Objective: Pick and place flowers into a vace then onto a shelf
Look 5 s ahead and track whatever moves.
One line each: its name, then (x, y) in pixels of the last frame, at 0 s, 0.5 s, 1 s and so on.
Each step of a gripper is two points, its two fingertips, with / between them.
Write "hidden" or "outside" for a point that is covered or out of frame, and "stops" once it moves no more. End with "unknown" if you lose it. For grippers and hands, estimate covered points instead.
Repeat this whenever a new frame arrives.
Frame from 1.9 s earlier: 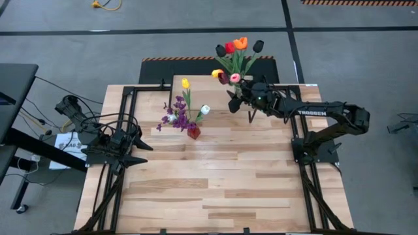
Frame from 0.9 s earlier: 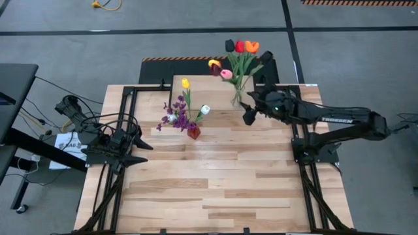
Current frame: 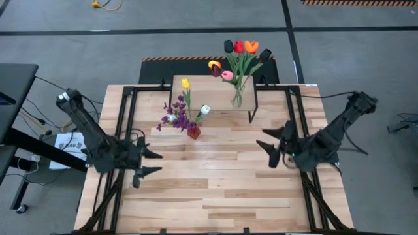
robot's left gripper: (163, 158)/(162, 168) (166, 152)/(170, 160) (174, 146)/(178, 153) (185, 146)/(187, 153) (178, 139)/(181, 146) (185, 135)/(189, 141) (184, 133)/(188, 140) (176, 134)/(180, 141) (176, 135)/(180, 142) (179, 144)/(181, 153) (176, 163)/(174, 173)
robot's right gripper: (256, 140)/(262, 130) (254, 152)/(260, 142) (248, 159)/(255, 150) (247, 158)/(254, 149) (246, 157)/(254, 147) (247, 150)/(255, 140) (246, 152)/(254, 142) (246, 150)/(254, 140) (247, 153)/(254, 143) (246, 156)/(253, 146) (236, 163)/(242, 152)

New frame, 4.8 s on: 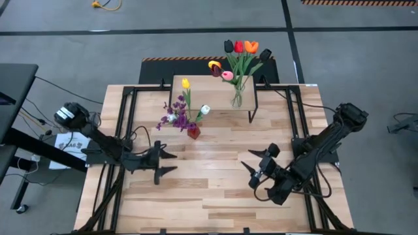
robot's left gripper: (178, 157)/(178, 167) (170, 170)/(167, 181) (164, 177)/(160, 188) (164, 177)/(160, 188) (164, 177)/(160, 188) (164, 177)/(160, 188) (164, 177)/(160, 188) (164, 177)/(160, 189) (164, 179)/(159, 190) stops
robot's right gripper: (242, 161)/(248, 150) (229, 151)/(230, 150) (209, 142)/(209, 142) (205, 131)/(205, 131) (201, 126)/(201, 126) (200, 125)/(200, 125) (195, 131)/(195, 131) (191, 135)/(191, 135) (189, 138)/(189, 138) (188, 142)/(188, 142) (192, 136)/(192, 136)

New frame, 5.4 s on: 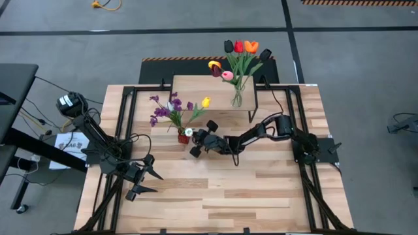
robot's left gripper: (163, 181)/(158, 192) (163, 181)/(158, 192) (163, 181)/(158, 192) (163, 181)/(158, 192) (163, 181)/(158, 192) (163, 181)/(158, 192) (163, 181)/(158, 192) (165, 178)/(160, 189) (158, 173)/(161, 184) (167, 157)/(173, 167) (147, 147)/(149, 158)
robot's right gripper: (191, 132)/(191, 132) (188, 133)/(188, 133) (187, 137)/(187, 137) (184, 140)/(184, 140) (183, 143)/(183, 143) (183, 142)/(183, 142) (183, 149)/(183, 149) (195, 159)/(195, 159) (219, 161)/(219, 161) (226, 160)/(226, 160) (226, 157)/(226, 157)

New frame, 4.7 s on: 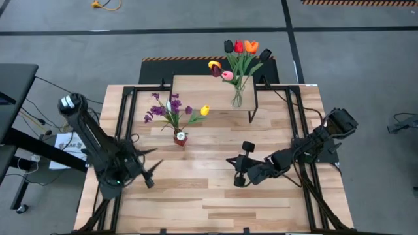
robot's left gripper: (159, 150)/(165, 160) (145, 155)/(146, 167) (131, 230)/outside (132, 192)/(122, 200) (151, 165)/(145, 176) (162, 151)/(161, 162) (164, 140)/(166, 149) (168, 137)/(171, 146) (170, 136)/(174, 144) (171, 136)/(174, 145) (170, 132)/(175, 141)
robot's right gripper: (226, 160)/(226, 160) (225, 154)/(225, 154) (225, 159)/(225, 159) (228, 169)/(228, 169) (229, 162)/(229, 162) stops

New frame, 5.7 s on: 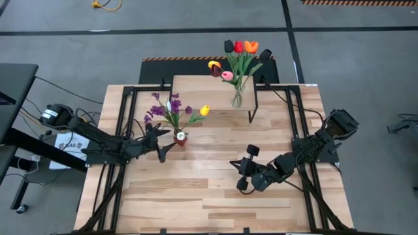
red vase with flowers: (176, 119) (176, 119) (176, 119) (176, 119) (177, 119) (177, 119) (178, 119) (178, 119) (181, 122) (176, 122) (166, 115)
robot's left gripper: (171, 131)/(176, 142) (173, 130)/(178, 141) (175, 129)/(181, 141) (177, 128)/(182, 140) (179, 126)/(184, 138) (179, 128)/(183, 137) (180, 129)/(183, 135) (180, 130)/(182, 135) (182, 133)/(184, 138) (181, 134)/(183, 140) (172, 126)/(175, 132)

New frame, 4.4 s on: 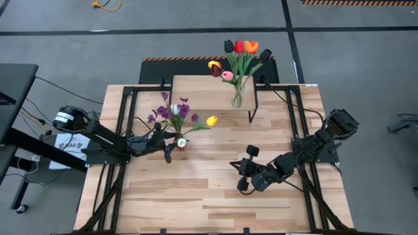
red vase with flowers: (179, 123) (167, 119) (161, 102) (163, 85) (170, 72) (167, 65) (167, 63) (171, 65) (175, 67) stops
robot's left gripper: (182, 134)/(183, 140) (175, 129)/(177, 135) (171, 114)/(175, 119) (173, 97)/(178, 101) (179, 85)/(184, 89) (176, 78)/(181, 81) (175, 77)/(180, 80) (180, 78)/(185, 81) (180, 79)/(186, 82) (180, 79)/(187, 83) (180, 80)/(189, 87)

